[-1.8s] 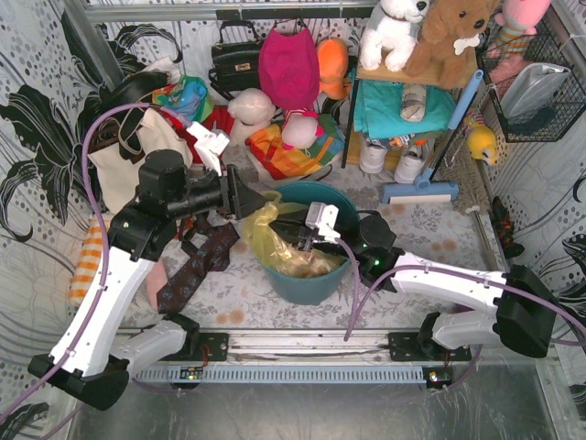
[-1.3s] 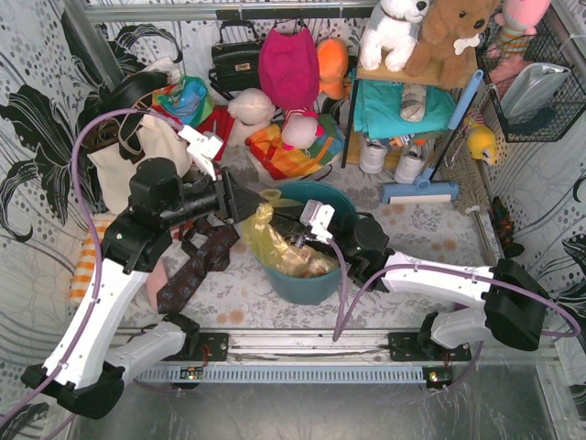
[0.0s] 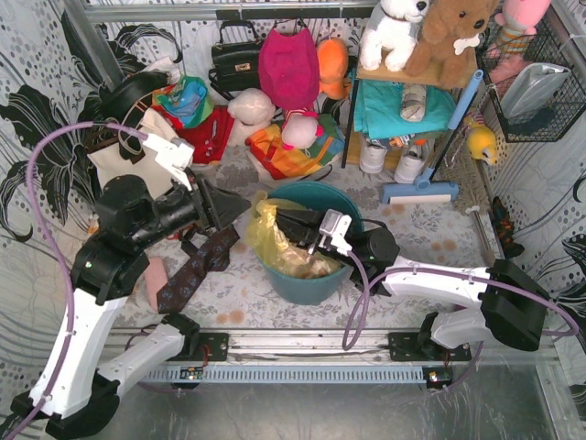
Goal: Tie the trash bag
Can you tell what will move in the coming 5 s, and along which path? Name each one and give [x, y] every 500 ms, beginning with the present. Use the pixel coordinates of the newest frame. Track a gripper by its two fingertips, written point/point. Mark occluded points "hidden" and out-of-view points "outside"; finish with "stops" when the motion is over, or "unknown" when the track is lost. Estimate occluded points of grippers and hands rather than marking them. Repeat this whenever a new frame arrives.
robot's left gripper: [242, 196]/[252, 202] [253, 216]/[262, 219] [251, 199]/[260, 204] [255, 216]/[261, 221] [235, 205]/[244, 208] [259, 207]/[265, 210] [250, 205]/[260, 208] [240, 192]/[247, 193] [242, 197]/[244, 197] [247, 202]/[248, 203] [254, 204]/[255, 204]
robot's right gripper: [261, 208]/[261, 207] [255, 211]/[255, 211] [249, 212]/[249, 211] [252, 202]/[252, 201] [260, 202]/[260, 202] [258, 207]/[258, 207] stops

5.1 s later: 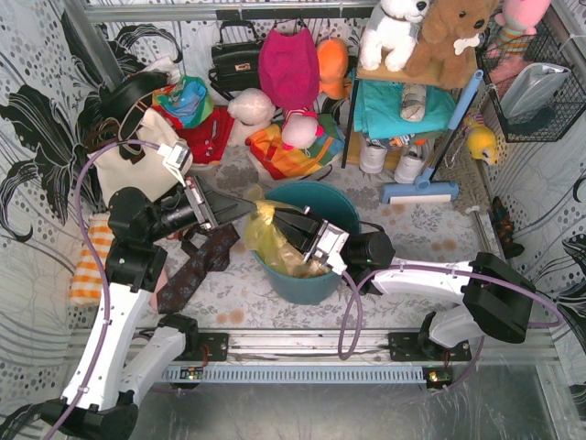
robot's left gripper: [256, 204]/[257, 205] [257, 202]/[257, 202] [254, 200]/[254, 200] [254, 199]/[254, 199] [255, 200]/[255, 200] [255, 201]/[255, 201] [255, 201]/[255, 201] [252, 189]/[252, 189] [255, 187]/[255, 187] [250, 183]/[256, 185] [248, 184]/[255, 188]
robot's right gripper: [257, 207]/[257, 207] [256, 207]/[256, 206] [260, 222]/[269, 204] [267, 224]/[274, 207] [281, 224]/[286, 212] [270, 245]/[273, 235] [266, 245]/[268, 235] [285, 241]/[285, 241] [299, 248]/[299, 248] [287, 252]/[287, 251] [298, 257]/[300, 247]

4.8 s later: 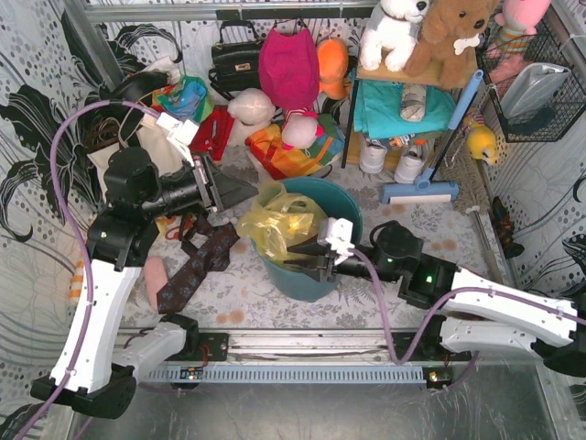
yellow trash bag: [281, 226] [287, 229] [294, 231] [294, 231] [295, 228] [297, 222] [298, 218] [298, 219] [298, 221] [298, 224] [298, 227]
robot's left gripper: [250, 185]/[257, 189] [245, 191]/[252, 196] [277, 197]/[289, 213] [281, 191]/[294, 215] [274, 209]/[288, 226] [267, 215]/[284, 221] [272, 222]/[297, 223] [281, 234]/[309, 230] [274, 238]/[304, 232] [297, 219]/[297, 219] [281, 202]/[281, 202]
robot's right gripper: [283, 262]/[285, 252] [305, 248]/[312, 223] [290, 238]/[302, 211] [294, 226]/[307, 200] [287, 201]/[287, 201] [288, 168]/[288, 168] [284, 163]/[284, 163] [286, 159]/[286, 159] [286, 157]/[286, 157] [278, 162]/[278, 162] [286, 174]/[286, 174]

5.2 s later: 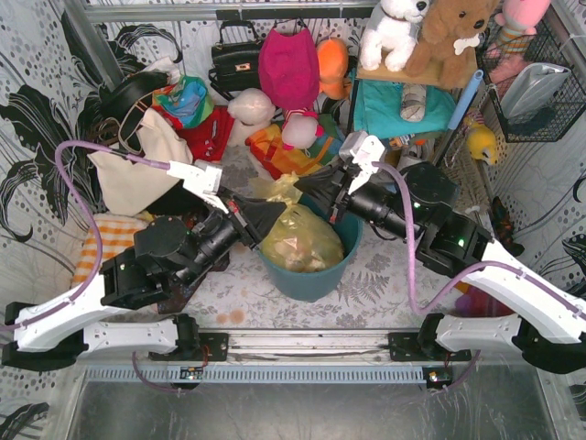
robot's left gripper: [286, 204]/[286, 204] [322, 226]/[323, 227] [316, 211]/[316, 211] [250, 174]/[274, 198] [265, 188]/[297, 224] [265, 189]/[295, 226] [281, 187]/[302, 213] [245, 201]/[245, 201] [262, 221]/[262, 221] [306, 178]/[306, 178] [304, 200]/[304, 200]
robot's right gripper: [295, 181]/[295, 181] [289, 179]/[290, 178] [285, 166]/[285, 166] [302, 180]/[316, 160] [335, 224]/[355, 174] [290, 233]/[298, 187] [323, 197]/[323, 197] [341, 197]/[341, 197] [346, 198]/[346, 198] [314, 214]/[314, 214] [297, 212]/[297, 212]

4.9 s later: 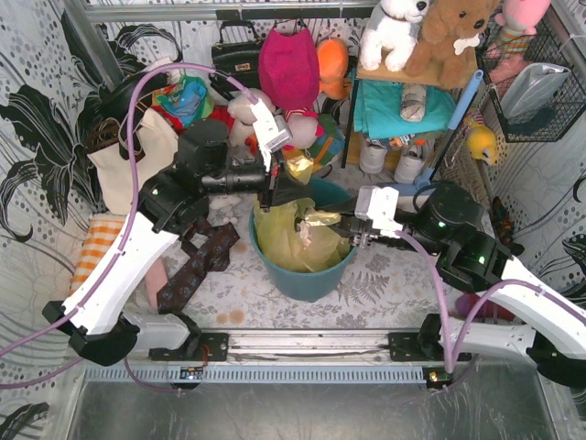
robot's left gripper: [310, 190]/[310, 190] [292, 223]/[292, 223] [291, 214]/[291, 214] [291, 208]/[291, 208] [291, 202]/[291, 202] [295, 193]/[295, 193] [296, 189]/[296, 189] [295, 188]/[295, 188] [270, 166]/[284, 193] [305, 174]/[320, 217] [308, 181]/[317, 199]
robot's right gripper: [305, 212]/[305, 212] [277, 233]/[278, 203] [324, 211]/[335, 175] [303, 158]/[314, 134] [344, 133]/[351, 117] [317, 162]/[316, 148] [308, 178]/[304, 158] [293, 178]/[293, 172] [292, 162]/[292, 162] [290, 157]/[290, 157] [291, 157]/[291, 157]

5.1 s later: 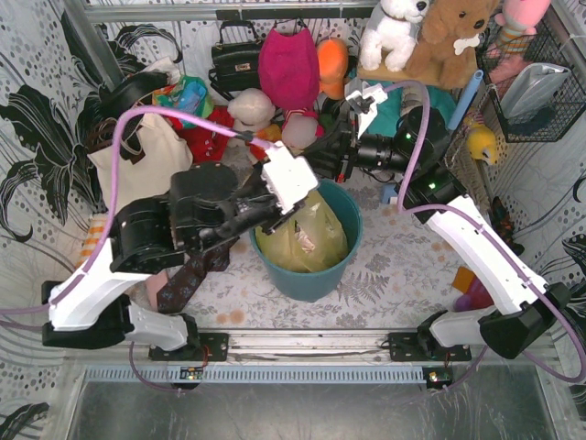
yellow trash bag: [299, 223] [300, 223] [300, 223] [301, 224] [301, 227] [304, 223] [307, 218] [309, 218] [306, 212] stops
robot's left gripper: [298, 178]/[307, 195] [289, 161]/[299, 175] [294, 169]/[301, 181] [290, 169]/[297, 182] [298, 176]/[304, 188] [300, 195]/[304, 204] [304, 183]/[307, 191] [330, 190]/[333, 197] [291, 196]/[295, 206] [300, 207]/[303, 217] [301, 206]/[305, 216]
robot's right gripper: [291, 158]/[291, 158] [296, 166]/[296, 166] [304, 169]/[304, 169] [308, 178]/[308, 178] [308, 189]/[308, 189] [306, 154]/[306, 154] [302, 143]/[302, 143] [289, 149]/[289, 149] [305, 149]/[320, 149] [295, 133]/[321, 131] [303, 140]/[315, 139]

